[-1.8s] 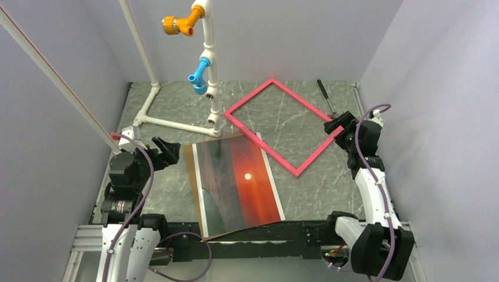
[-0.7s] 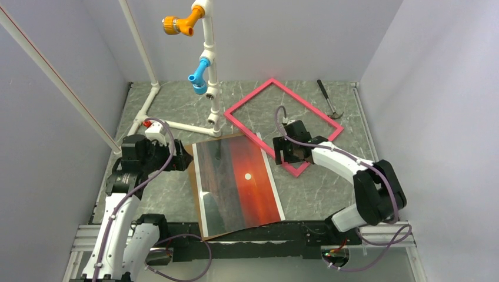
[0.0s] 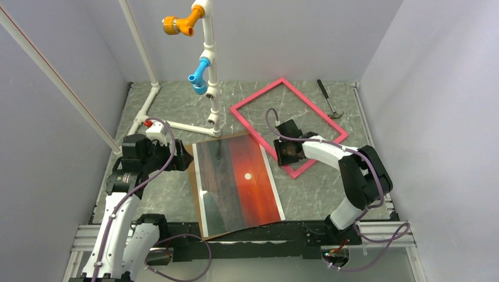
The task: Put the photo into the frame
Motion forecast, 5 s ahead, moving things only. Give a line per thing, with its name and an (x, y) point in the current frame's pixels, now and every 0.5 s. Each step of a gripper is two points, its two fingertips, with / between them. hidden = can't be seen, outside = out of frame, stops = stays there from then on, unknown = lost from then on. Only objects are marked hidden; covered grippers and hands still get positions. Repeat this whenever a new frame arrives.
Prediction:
pink picture frame: (288, 125) (305, 135) (306, 137) (306, 137) (306, 137) (305, 138) (303, 139) (297, 139) (292, 140) stops
robot's left gripper: (172, 155)/(193, 157) (174, 156)/(194, 159) (174, 156)/(195, 159) (175, 157)/(196, 160) (176, 157)/(197, 161) (176, 157)/(197, 161) (181, 158)/(201, 162) (215, 161)/(228, 164) (255, 161)/(263, 163) (274, 150)/(279, 150) (282, 147)/(283, 146)
robot's right gripper: (279, 164)/(285, 163) (282, 170)/(288, 171) (278, 167)/(283, 168) (270, 156)/(283, 159) (267, 146)/(277, 146) (271, 147)/(272, 147) (269, 140)/(273, 140) (267, 138)/(270, 139) (266, 134)/(268, 135) (268, 131)/(270, 133) (271, 127)/(273, 129)

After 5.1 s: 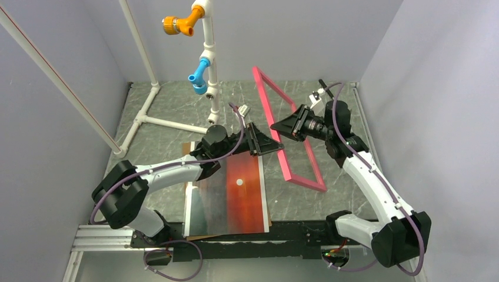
pink picture frame: (290, 136) (286, 126) (277, 122) (282, 122) (287, 122) (294, 125) (302, 129) (307, 131) (304, 132) (299, 131) (298, 131)
robot's left gripper: (282, 147)/(284, 146) (283, 140)/(287, 139) (286, 133)/(290, 132) (294, 128)/(299, 128) (294, 127)/(304, 125) (288, 132)/(304, 131) (289, 135)/(303, 135) (270, 132)/(288, 135) (253, 136)/(274, 140) (242, 151)/(262, 155) (251, 166)/(266, 167)
robot's right gripper: (272, 126)/(274, 128) (283, 104)/(299, 111) (297, 102)/(314, 110) (298, 101)/(312, 111) (297, 99)/(310, 111) (297, 102)/(309, 114) (299, 105)/(312, 116) (309, 114)/(325, 122) (320, 120)/(325, 122) stops

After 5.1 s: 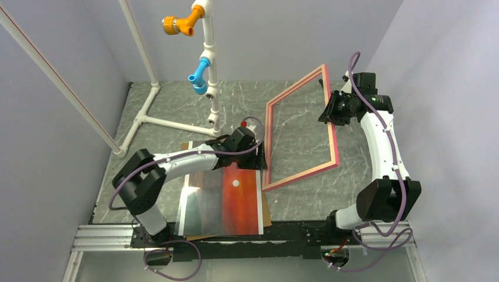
pink picture frame: (299, 131) (301, 132) (304, 133) (307, 134) (310, 141) (308, 141) (303, 144) (301, 148) stops
robot's left gripper: (254, 167)/(267, 168) (262, 170)/(271, 170) (265, 171)/(270, 170) (269, 170)/(272, 169) (268, 171)/(271, 170) (267, 172)/(269, 170) (265, 176)/(267, 174) (264, 178)/(267, 177) (263, 179)/(268, 177) (256, 166)/(275, 164) (214, 160)/(234, 156)
robot's right gripper: (320, 120)/(324, 122) (320, 120)/(324, 122) (316, 123)/(334, 129) (319, 126)/(342, 133) (331, 128)/(354, 136) (329, 127)/(352, 135) (319, 128)/(341, 137) (313, 129)/(334, 138) (308, 130)/(328, 138) (298, 137)/(318, 143) (275, 150)/(294, 151)

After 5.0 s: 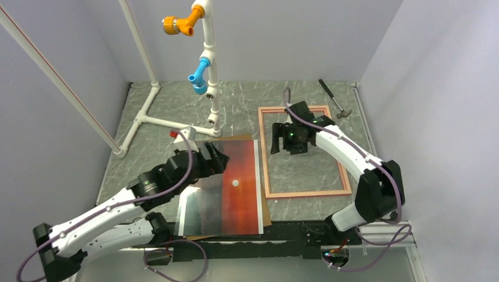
robot's left gripper: (207, 160)/(228, 157) (182, 174)/(204, 169) (184, 180)/(207, 175) (189, 182)/(212, 177) (195, 183)/(217, 178) (195, 179)/(215, 173) (179, 175)/(197, 167) (180, 176)/(197, 168) (178, 188)/(196, 178) (183, 192)/(201, 183) (184, 192)/(203, 184)
robot's right gripper: (272, 152)/(290, 153) (260, 169)/(272, 168) (264, 166)/(269, 166) (264, 164)/(269, 164) (257, 157)/(274, 156) (247, 155)/(263, 156) (243, 160)/(259, 162) stops

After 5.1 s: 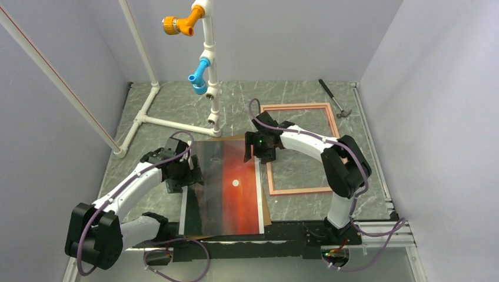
clear glazing sheet: (224, 187) (228, 187) (233, 187) (236, 187) (240, 187) (249, 185) (254, 184) (260, 177) (275, 162) (298, 149) (314, 141)
robot's left gripper: (183, 191)/(203, 184) (186, 190)/(206, 184) (199, 186)/(219, 183) (197, 185)/(219, 181) (202, 194)/(221, 188) (210, 192)/(227, 186) (212, 191)/(228, 185) (208, 192)/(225, 186) (214, 181)/(232, 177) (245, 177)/(264, 178) (260, 175)/(279, 176)
robot's right gripper: (244, 161)/(260, 162) (245, 159)/(261, 161) (259, 157)/(275, 160) (279, 164)/(299, 168) (271, 175)/(287, 182) (266, 168)/(277, 175) (270, 169)/(271, 170) (274, 163)/(274, 164) (289, 138)/(289, 138) (317, 128)/(317, 128) (338, 115)/(338, 115)

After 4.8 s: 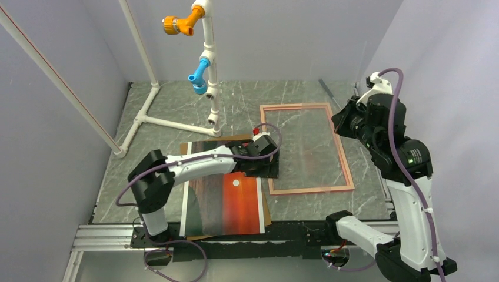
pink picture frame: (302, 147) (302, 147) (302, 147) (299, 147) (293, 144) (298, 148) stops
clear glazing sheet: (313, 142) (315, 140) (310, 141) (306, 142) (302, 142) (302, 143) (302, 143) (301, 142) (299, 140) (300, 139) (304, 139)
robot's left gripper: (258, 176)/(277, 177) (263, 178)/(279, 178) (263, 177)/(271, 177) (262, 176)/(266, 176) (259, 176)/(263, 176) (263, 178)/(266, 178) (265, 180)/(269, 180) (263, 174)/(275, 176) (249, 175)/(262, 175) (252, 175)/(265, 175) (262, 171)/(274, 171)
robot's right gripper: (334, 117)/(335, 117) (335, 118)/(335, 118) (328, 125)/(328, 125) (322, 127)/(323, 128) (320, 128)/(320, 129) (320, 128)/(320, 128) (320, 129)/(320, 129) (316, 128)/(316, 128) (314, 123)/(314, 123) (316, 122)/(316, 122) (323, 124)/(323, 124)

